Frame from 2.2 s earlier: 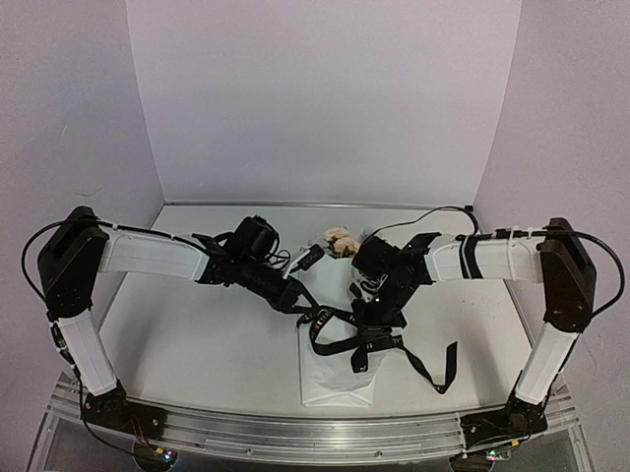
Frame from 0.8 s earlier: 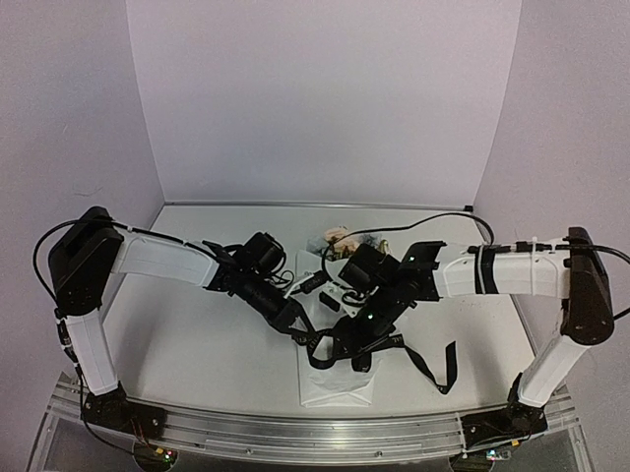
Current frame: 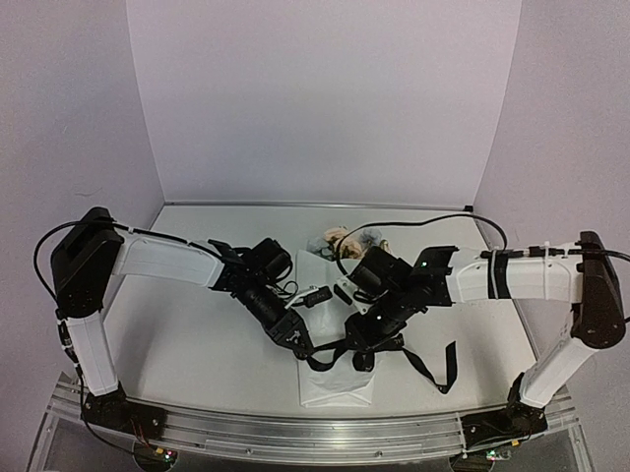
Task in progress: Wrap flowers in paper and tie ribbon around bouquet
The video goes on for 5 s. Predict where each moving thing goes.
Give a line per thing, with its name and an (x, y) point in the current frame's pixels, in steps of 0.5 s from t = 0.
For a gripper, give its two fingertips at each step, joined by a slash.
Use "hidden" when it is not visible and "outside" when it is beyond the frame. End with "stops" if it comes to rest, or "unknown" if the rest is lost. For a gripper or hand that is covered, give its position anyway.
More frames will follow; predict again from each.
left gripper: (306, 354)/(313, 351) (304, 349)/(314, 344) (300, 343)/(309, 338) (298, 345)/(307, 340) (296, 348)/(304, 343) (293, 342)/(301, 337) (296, 324)/(303, 319) (281, 346)/(284, 342) (276, 360)/(279, 355) (255, 321)/(258, 316) (248, 322)/(251, 317)
right gripper: (348, 344)/(356, 350) (362, 342)/(371, 349) (369, 342)/(378, 349) (373, 342)/(382, 349) (375, 342)/(384, 349) (378, 341)/(387, 348) (380, 338)/(390, 346) (368, 339)/(381, 347) (328, 361)/(346, 368) (298, 361)/(318, 368) (296, 358)/(320, 363)

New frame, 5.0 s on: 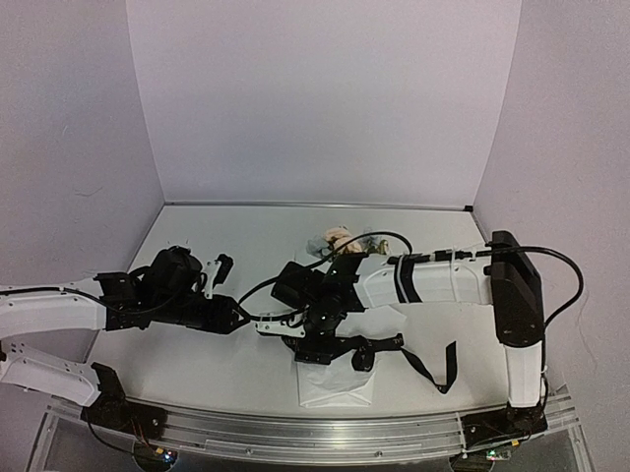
left gripper: (248, 322)/(251, 317) (248, 324)/(251, 319) (275, 336)/(278, 332) (302, 332)/(309, 327) (294, 346)/(304, 341) (293, 342)/(304, 336) (295, 329)/(304, 323) stops
right gripper: (296, 359)/(320, 364) (299, 343)/(321, 347) (317, 336)/(339, 344) (363, 335)/(377, 344) (364, 337)/(378, 345) (357, 334)/(371, 342) (346, 332)/(359, 341) (350, 333)/(363, 342) (363, 343)/(372, 349) (372, 348)/(379, 352) (379, 348)/(386, 353)

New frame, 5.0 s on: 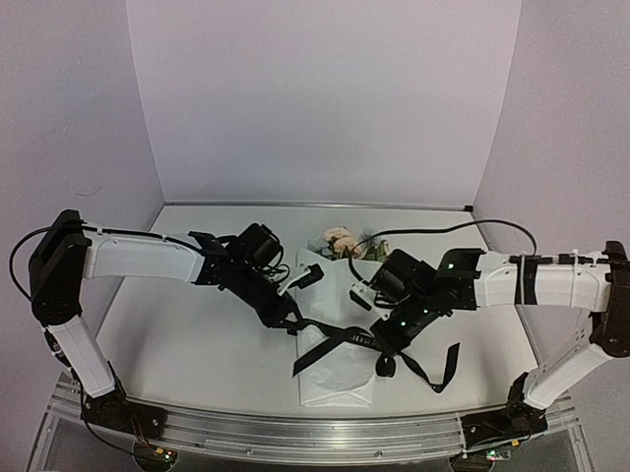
black printed ribbon: (373, 345) (379, 345) (380, 348) (379, 352) stops
left gripper: (298, 326)/(304, 322) (298, 326)/(304, 322) (298, 326)/(304, 322) (299, 327)/(305, 322) (300, 333)/(306, 329) (299, 343)/(305, 339) (299, 350)/(305, 346) (298, 353)/(305, 349) (299, 349)/(306, 346) stops
right gripper: (379, 348)/(386, 353) (393, 324)/(400, 330) (376, 346)/(387, 352) (353, 378)/(366, 381) (340, 376)/(352, 378) (339, 366)/(348, 368) (358, 358)/(367, 361) (367, 352)/(375, 356) (350, 346)/(360, 350) (344, 343)/(354, 348) (362, 347)/(371, 350)

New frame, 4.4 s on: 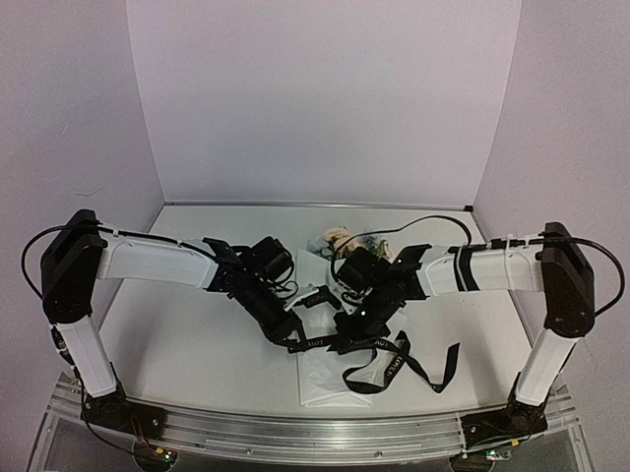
black printed ribbon: (380, 354) (380, 354) (379, 354) (374, 351) (371, 349) (368, 346) stops
left gripper: (299, 347)/(306, 343) (300, 347)/(307, 343) (300, 346)/(307, 342) (300, 346)/(307, 342) (302, 346)/(308, 342) (305, 345)/(310, 341) (310, 343)/(316, 339) (317, 340)/(322, 336) (331, 302)/(335, 297) (356, 309)/(361, 306) (354, 311)/(360, 309)
right gripper: (339, 342)/(349, 347) (357, 346)/(366, 350) (371, 348)/(378, 351) (352, 342)/(360, 346) (344, 332)/(350, 337) (342, 319)/(345, 325) (345, 317)/(347, 324) (348, 316)/(350, 324) (367, 316)/(367, 330) (422, 338)/(428, 353) (440, 350)/(447, 366)

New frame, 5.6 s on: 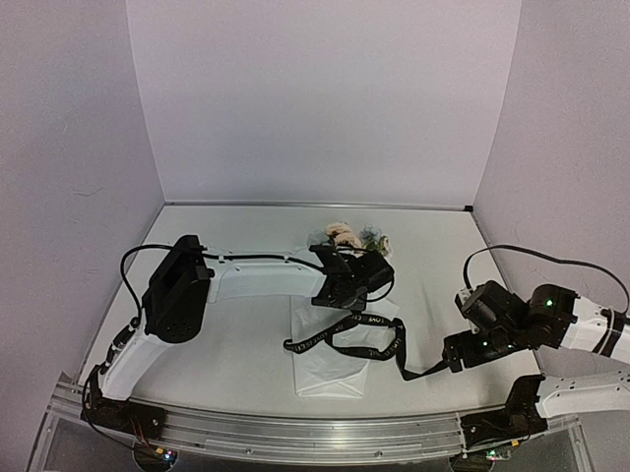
black printed ribbon: (366, 343) (366, 345) (365, 347) (364, 348) (361, 349) (358, 349) (350, 344) (339, 333) (333, 323) (333, 316) (330, 310)
left gripper: (354, 314)/(360, 312) (353, 315)/(359, 313) (352, 317)/(359, 315) (344, 319)/(350, 317) (332, 309)/(338, 307) (313, 302)/(319, 300) (289, 297)/(294, 295) (262, 291)/(266, 288) (234, 284)/(237, 281) (207, 281)/(211, 278) (187, 287)/(191, 284)
right gripper: (443, 355)/(451, 372) (446, 357)/(455, 373) (449, 358)/(458, 375) (449, 361)/(460, 378) (432, 371)/(444, 383) (408, 378)/(420, 385) (397, 362)/(407, 367) (399, 324)/(407, 326) (410, 305)/(416, 307) (432, 312)/(438, 316) (459, 330)/(465, 332)

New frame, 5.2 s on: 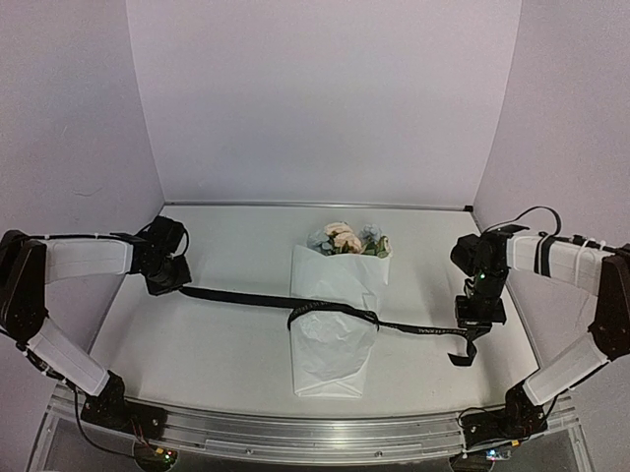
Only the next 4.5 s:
black printed ribbon: (329, 308) (326, 312) (327, 316) (329, 316) (331, 316) (334, 317) (338, 316) (341, 316) (345, 316) (344, 311)
paper-wrapped flower bouquet: (337, 307) (336, 307) (336, 307) (336, 307) (336, 307) (336, 307) (336, 306) (336, 306) (336, 304) (334, 294)
left gripper: (180, 289)/(184, 286) (171, 302)/(176, 299) (171, 301)/(177, 297) (209, 310)/(216, 305) (248, 319)/(255, 313) (274, 323)/(281, 316) (276, 316)/(281, 310) (278, 310)/(282, 305) (269, 305)/(273, 300) (225, 296)/(229, 292)
right gripper: (468, 335)/(474, 337) (477, 338)/(485, 340) (475, 335)/(485, 337) (440, 342)/(453, 347) (406, 350)/(421, 358) (383, 352)/(399, 362) (383, 339)/(397, 349) (383, 326)/(395, 337) (389, 316)/(397, 324) (430, 314)/(436, 319)

